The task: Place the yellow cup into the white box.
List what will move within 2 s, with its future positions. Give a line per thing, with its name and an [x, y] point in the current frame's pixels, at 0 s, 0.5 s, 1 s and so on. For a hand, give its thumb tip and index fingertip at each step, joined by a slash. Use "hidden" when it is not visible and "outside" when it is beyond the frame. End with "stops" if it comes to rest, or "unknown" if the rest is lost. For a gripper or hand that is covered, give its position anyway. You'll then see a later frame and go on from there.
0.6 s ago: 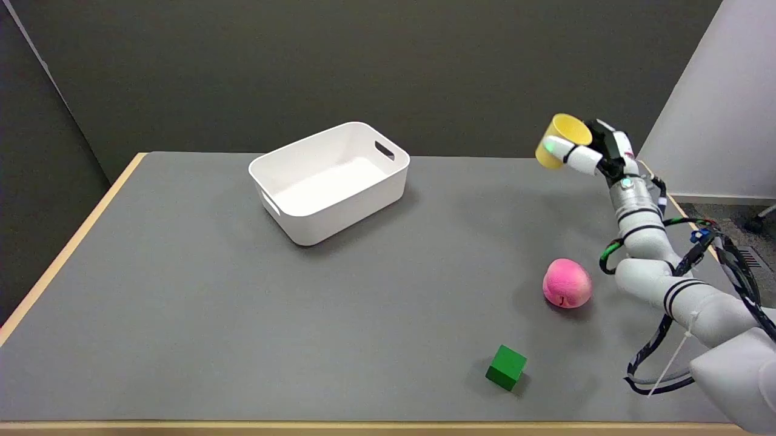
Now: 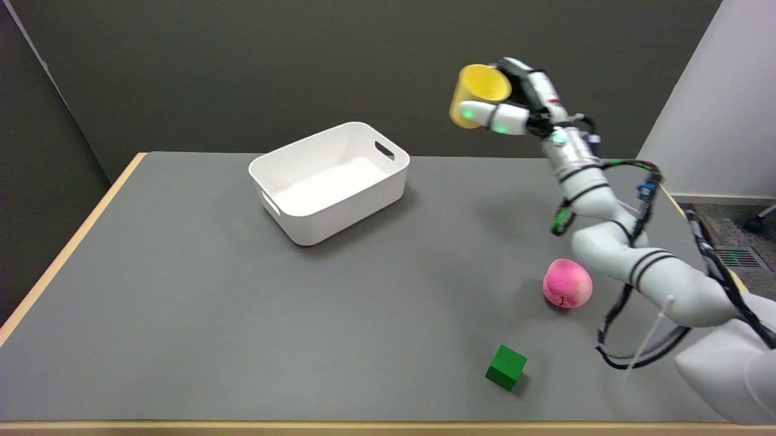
yellow cup: [479, 96] [381, 125] [337, 145] [331, 172] [331, 201]
white robot hand: [462, 109]/[485, 75] [365, 139]/[382, 104] [322, 162]/[340, 123] [319, 157]/[336, 110] [321, 147]/[337, 91]

